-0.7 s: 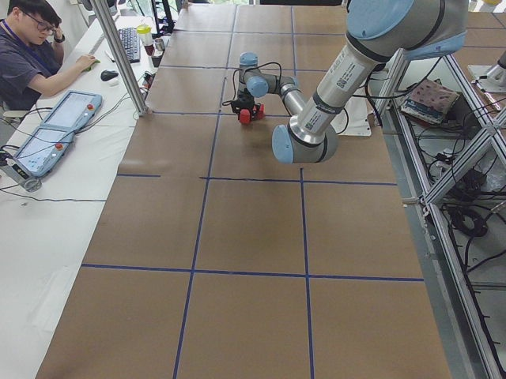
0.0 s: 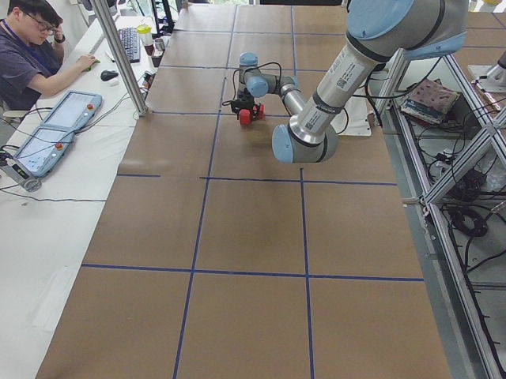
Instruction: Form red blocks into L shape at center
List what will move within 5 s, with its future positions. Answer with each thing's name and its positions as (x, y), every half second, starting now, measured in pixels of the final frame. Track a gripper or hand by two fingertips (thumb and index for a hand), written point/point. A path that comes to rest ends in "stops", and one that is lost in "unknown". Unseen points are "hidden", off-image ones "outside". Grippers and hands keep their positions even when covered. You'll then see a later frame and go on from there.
hand on the left: (52, 29)/(47, 26) (52, 29)/(47, 27) (58, 30)/(55, 27) (68, 31)/(67, 27) (78, 32)/(79, 28) (78, 32)/(79, 28) (79, 27)/(80, 22) (80, 23)/(79, 16) (78, 20)/(78, 13) stops
robot's left gripper: (250, 122)/(239, 120) (253, 120)/(236, 117) (255, 114)/(239, 109) (255, 114)/(242, 104) (252, 126)/(247, 111) (233, 151)/(238, 135) (224, 203)/(233, 183) (241, 265)/(249, 239) (253, 279)/(260, 252) (251, 277)/(258, 249) (250, 275)/(257, 247)

